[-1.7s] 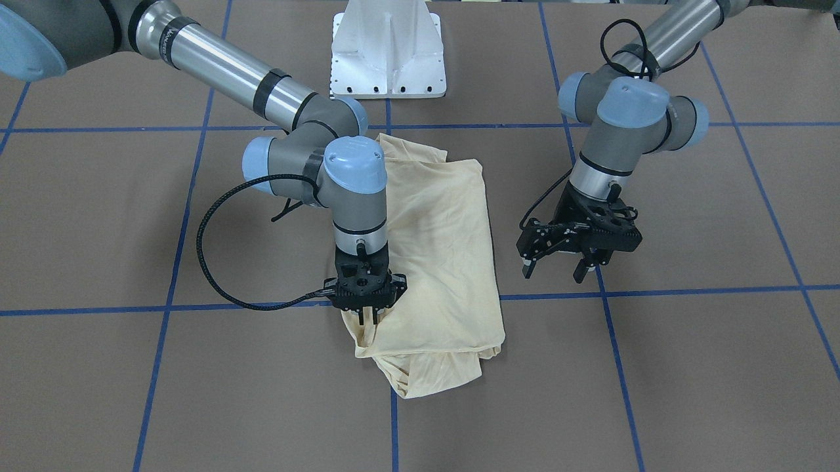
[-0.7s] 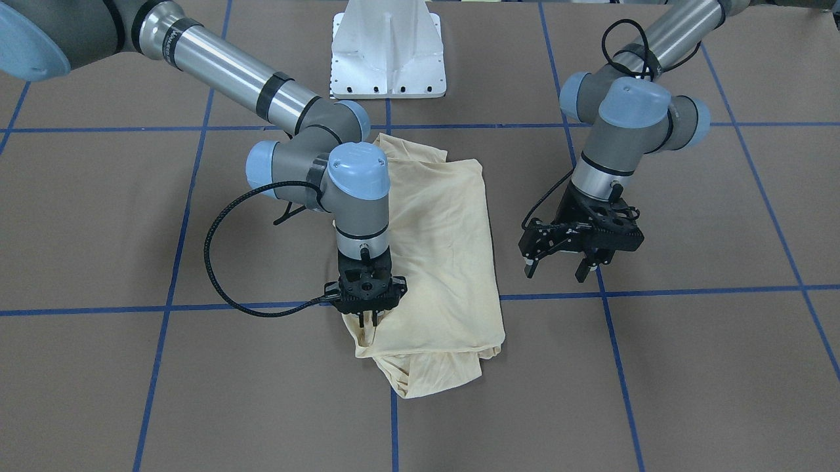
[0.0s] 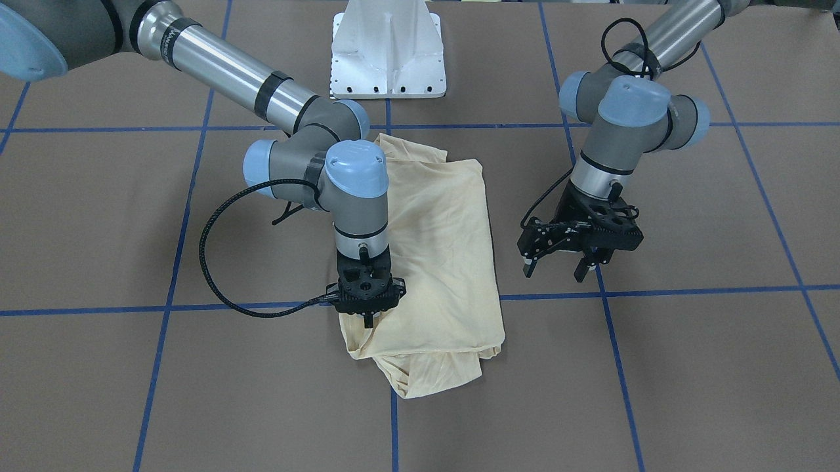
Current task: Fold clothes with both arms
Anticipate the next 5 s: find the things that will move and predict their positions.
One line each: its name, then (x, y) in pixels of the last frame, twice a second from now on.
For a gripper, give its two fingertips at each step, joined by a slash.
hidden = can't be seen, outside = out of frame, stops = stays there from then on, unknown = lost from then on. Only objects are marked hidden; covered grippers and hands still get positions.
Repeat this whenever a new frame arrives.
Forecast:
robot's left gripper: (574, 280)/(527, 275) (572, 278)/(525, 273) (570, 278)/(523, 273) (569, 278)/(522, 273) (569, 278)/(522, 272) (567, 269)/(520, 262) (536, 238)/(494, 232) (517, 206)/(482, 200) (494, 164)/(463, 162) (480, 158)/(451, 158) (477, 163)/(451, 163)
robot's right gripper: (368, 325)/(368, 325) (355, 327)/(355, 327) (342, 327)/(342, 327) (336, 327)/(336, 327) (355, 311)/(333, 314) (351, 254)/(302, 257) (357, 208)/(313, 206) (370, 180)/(331, 175) (374, 170)/(335, 166) stops

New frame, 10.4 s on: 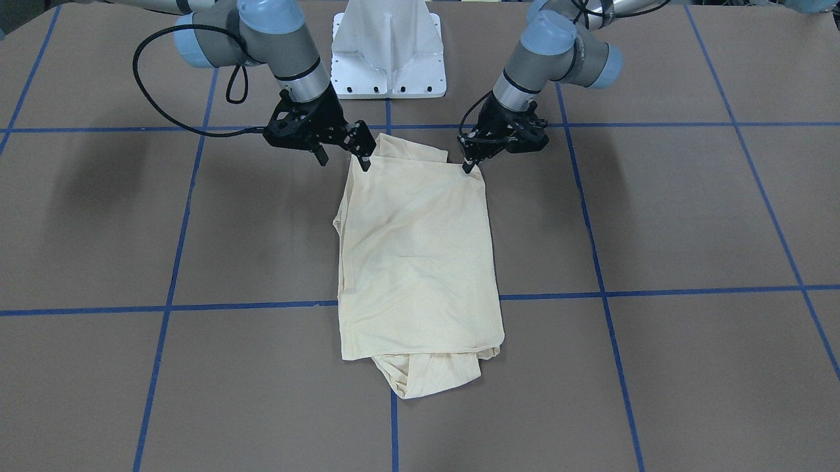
robot's right gripper: (366, 170)/(327, 165) (373, 168)/(337, 158) (384, 165)/(350, 151) (395, 172)/(364, 156) (390, 176)/(359, 158) (385, 177)/(355, 158) (384, 176)/(355, 159) (382, 176)/(359, 162) (374, 171)/(366, 167) (363, 164)/(362, 163) (348, 149)/(347, 148)

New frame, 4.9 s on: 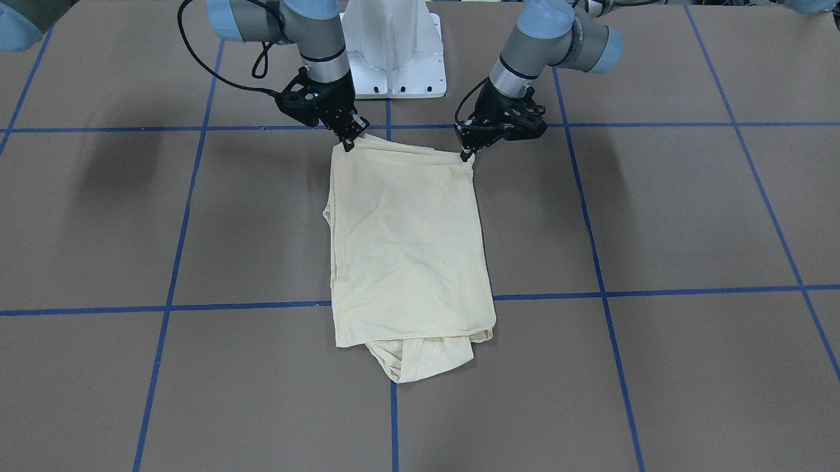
cream cloth garment: (409, 256) (409, 239) (408, 226) (409, 221) (411, 232) (413, 244) (416, 254) (419, 264) stops
robot's left gripper: (465, 160)/(464, 160) (451, 132)/(450, 132) (444, 115)/(443, 115) (444, 107)/(443, 107) (451, 129)/(450, 129) (475, 176)/(474, 176) (487, 229)/(486, 230) (492, 241)/(491, 241) (492, 248)/(491, 248) (492, 268)/(491, 268) (496, 281)/(495, 281)
robot's right gripper: (349, 150)/(348, 149) (348, 145)/(346, 144) (348, 131)/(346, 131) (346, 137)/(344, 136) (343, 158)/(341, 158) (341, 198)/(340, 198) (359, 266)/(357, 265) (362, 293)/(361, 292) (372, 303)/(371, 303) (370, 311)/(369, 311) (370, 317)/(368, 316)

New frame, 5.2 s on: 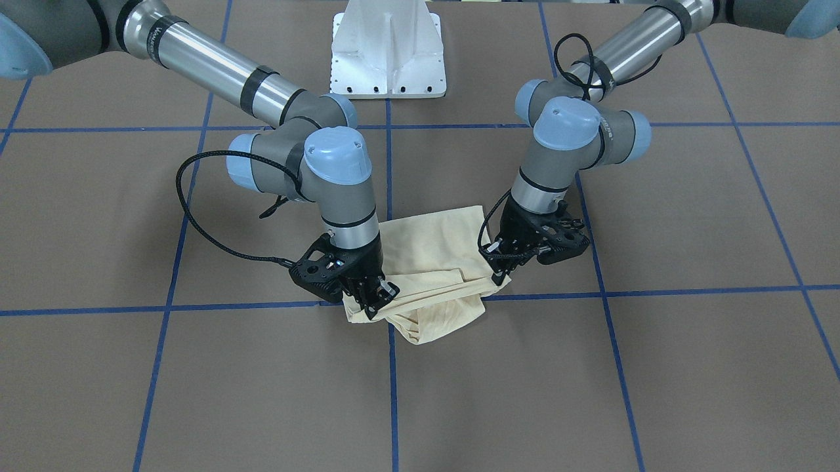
robot's left gripper: (497, 282)/(497, 282) (496, 281)/(495, 281) (509, 274)/(483, 281) (539, 273)/(501, 283) (571, 257)/(531, 264) (582, 252)/(543, 260) (588, 252)/(549, 261) (588, 252)/(550, 261) (589, 253)/(550, 262) (601, 258)/(560, 264) (645, 247)/(599, 247)
robot's right gripper: (370, 317)/(369, 316) (374, 318)/(372, 316) (385, 323)/(360, 311) (393, 324)/(350, 308) (403, 303)/(353, 304) (429, 274)/(381, 285) (434, 286)/(387, 297) (417, 310)/(370, 318) (410, 329)/(360, 336) (391, 352)/(337, 359) (287, 374)/(227, 381)

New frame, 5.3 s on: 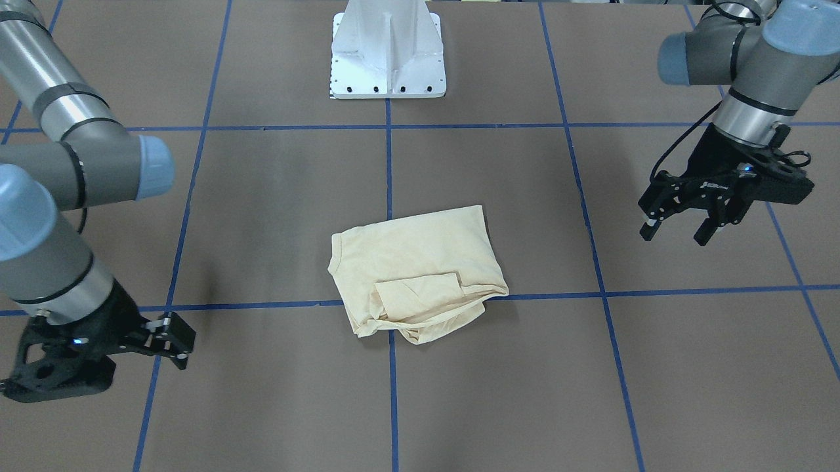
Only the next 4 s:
robot's left gripper: (695, 244)/(644, 239) (738, 242)/(686, 235) (774, 238)/(723, 232) outside outside outside outside stops
robot's right gripper: (184, 364)/(117, 373) (48, 335)/outside outside outside outside outside outside outside outside

